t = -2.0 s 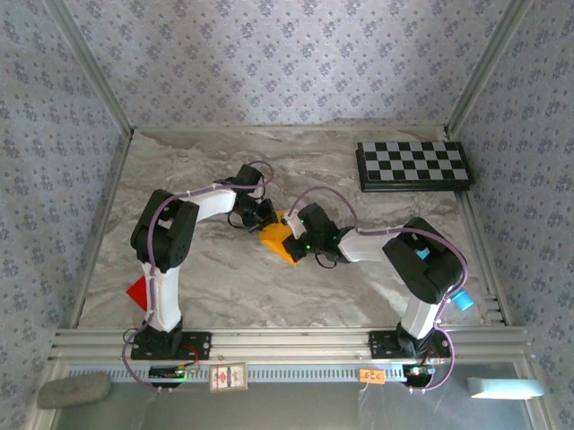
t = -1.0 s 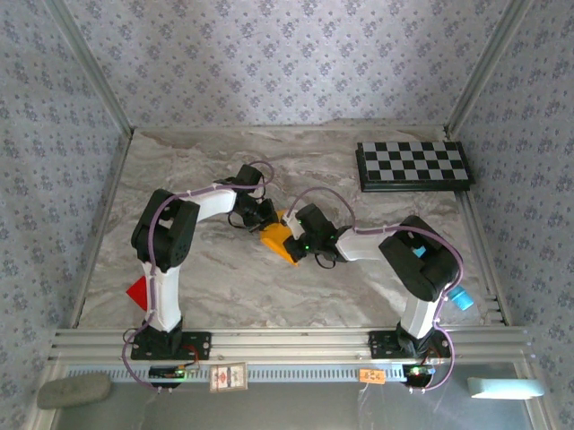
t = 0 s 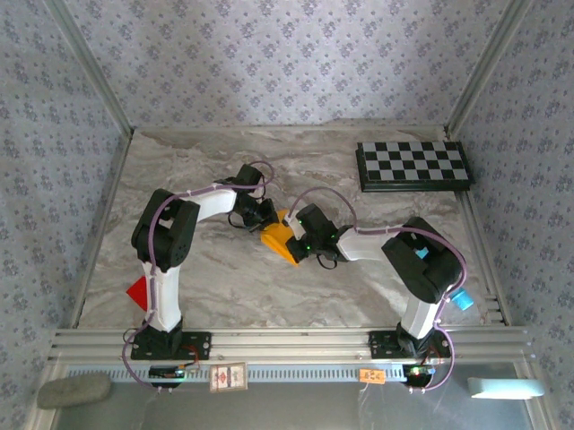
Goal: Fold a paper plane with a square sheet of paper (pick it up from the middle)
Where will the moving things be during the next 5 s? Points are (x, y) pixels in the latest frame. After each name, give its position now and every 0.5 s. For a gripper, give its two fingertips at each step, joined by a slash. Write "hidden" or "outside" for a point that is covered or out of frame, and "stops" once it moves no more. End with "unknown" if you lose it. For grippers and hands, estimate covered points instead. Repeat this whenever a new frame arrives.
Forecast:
robot's left gripper: (276, 227)/(277, 226) (276, 227)/(277, 226) (276, 226)/(277, 226) (266, 218)/(269, 216) (267, 233)/(268, 231) (273, 235)/(275, 233) (272, 241)/(273, 239) (269, 243)/(270, 242) stops
robot's right gripper: (289, 245)/(290, 245) (288, 244)/(289, 243) (288, 244)/(288, 244) (287, 243)/(287, 242) (286, 242)/(286, 242) (285, 242)/(285, 242) (284, 242)/(285, 242) (284, 242)/(284, 241) (284, 241)/(284, 241) (286, 229)/(293, 227) (281, 247)/(284, 246)

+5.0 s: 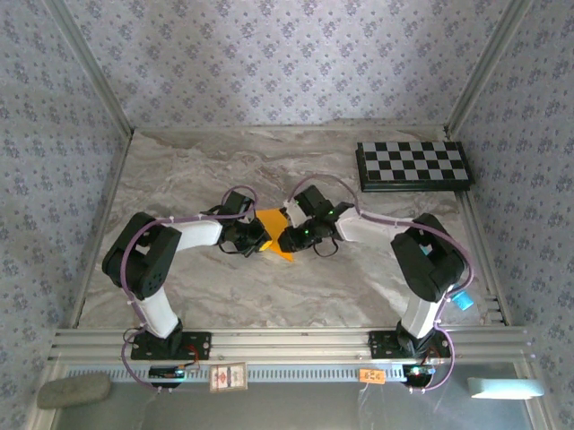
robot's right gripper: (281, 247)/(284, 246) (279, 255)/(282, 254) (281, 256)/(284, 255) (282, 255)/(284, 255) (279, 250)/(282, 249) (280, 255)/(283, 254) (281, 258)/(284, 258) (292, 267)/(294, 266) (285, 255)/(287, 255) stops

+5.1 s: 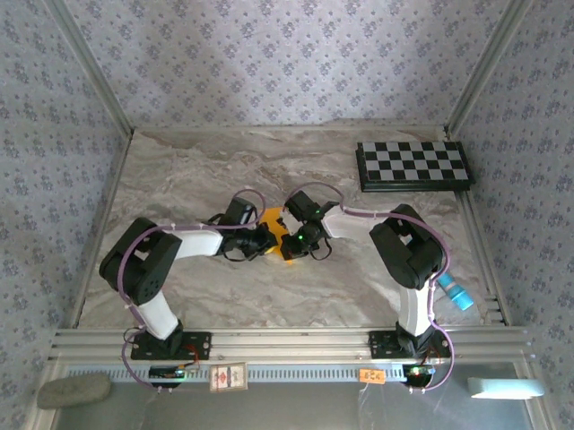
robot's left gripper: (277, 245)/(277, 245) (274, 246)/(274, 246) (258, 237)/(258, 237) (249, 229)/(249, 229) (266, 237)/(266, 237) (266, 238)/(266, 238) (266, 237)/(266, 237) (266, 237)/(266, 236) (255, 222)/(261, 214) (254, 237)/(260, 228) (259, 237)/(264, 229)
robot's right gripper: (286, 257)/(286, 257) (286, 257)/(287, 257) (287, 258)/(288, 258) (286, 257)/(287, 256) (287, 257)/(288, 256) (282, 247)/(283, 247) (276, 246)/(277, 245) (300, 256)/(301, 256) (280, 231)/(284, 230) (286, 238)/(290, 237) (287, 237)/(291, 237)

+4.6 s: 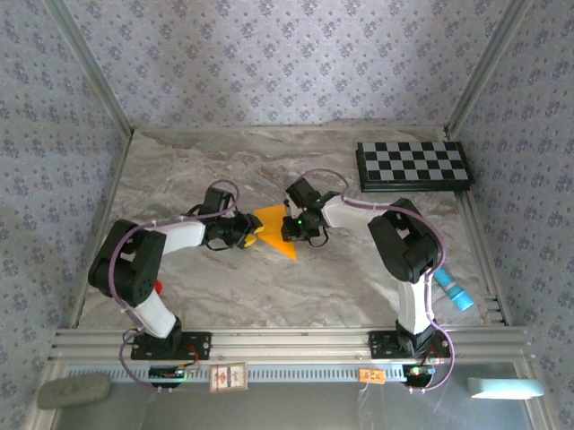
robot's left gripper: (256, 237)/(262, 229) (258, 238)/(264, 230) (261, 235)/(266, 230) (267, 233)/(271, 228) (268, 232)/(270, 230) (270, 230)/(270, 229) (269, 228)/(270, 227) (270, 228)/(270, 227) (269, 229)/(270, 228) (269, 230)/(270, 228) (248, 217)/(255, 208)
robot's right gripper: (286, 238)/(291, 237) (287, 237)/(292, 237) (288, 237)/(292, 237) (288, 234)/(293, 234) (287, 234)/(293, 234) (293, 226)/(307, 221) (285, 240)/(296, 229) (281, 241)/(290, 228) (282, 240)/(289, 230) (284, 238)/(288, 232) (284, 239)/(285, 237)

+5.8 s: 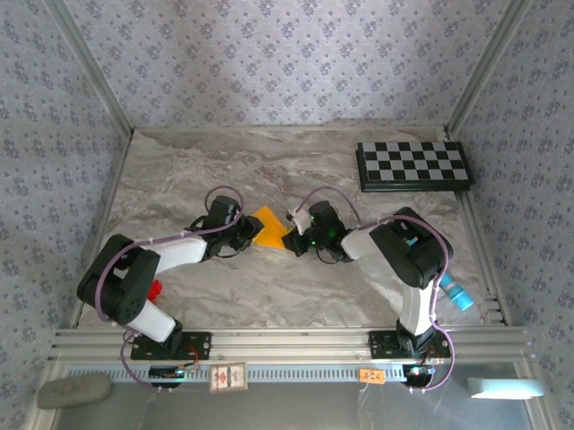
robot's left gripper: (259, 232)/(263, 228) (263, 237)/(267, 231) (264, 236)/(269, 230) (265, 231)/(270, 225) (264, 236)/(269, 231) (264, 236)/(268, 232) (268, 230)/(272, 225) (274, 226)/(276, 224) (271, 224)/(273, 221) (271, 220)/(273, 217) (275, 222)/(277, 219)

